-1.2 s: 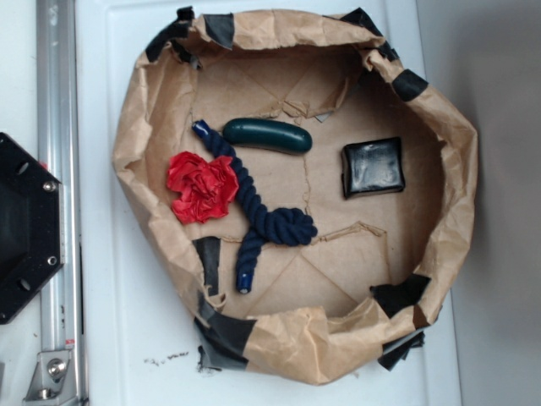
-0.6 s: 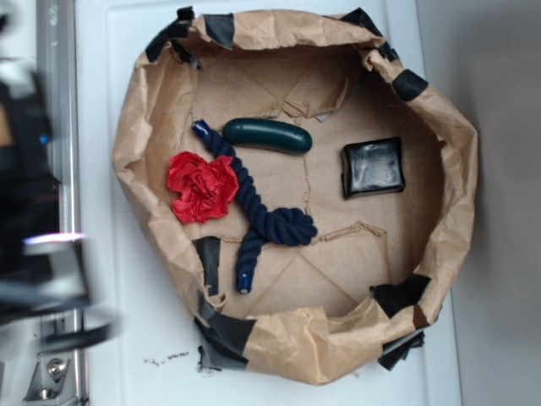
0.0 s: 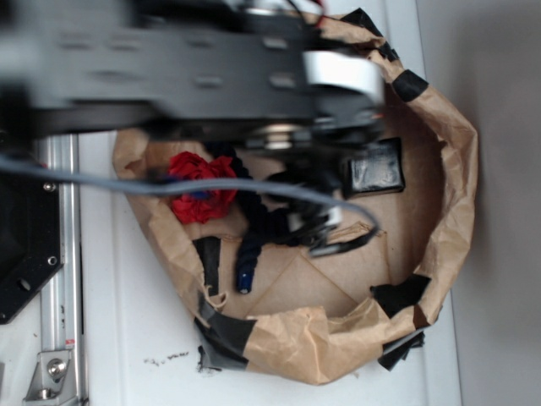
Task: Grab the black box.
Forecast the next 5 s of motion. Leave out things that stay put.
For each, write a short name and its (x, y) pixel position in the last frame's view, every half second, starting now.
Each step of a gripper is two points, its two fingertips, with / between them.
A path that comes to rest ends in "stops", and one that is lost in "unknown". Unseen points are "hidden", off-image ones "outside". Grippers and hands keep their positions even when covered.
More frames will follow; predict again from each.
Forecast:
black box: (373, 167) (404, 160) (405, 159) (406, 158) (407, 157) (407, 157) (407, 157) (407, 157) (409, 156) hidden hidden
black robot gripper: (283, 196)/(287, 97) (364, 185)/(365, 104) (356, 188)/(366, 105) (348, 190)/(368, 107) (340, 193)/(369, 108) (327, 213)/(347, 122) (314, 233)/(325, 135) (287, 205)/(282, 107) (345, 188)/(342, 100) (392, 179)/(386, 112) (364, 186)/(363, 127)

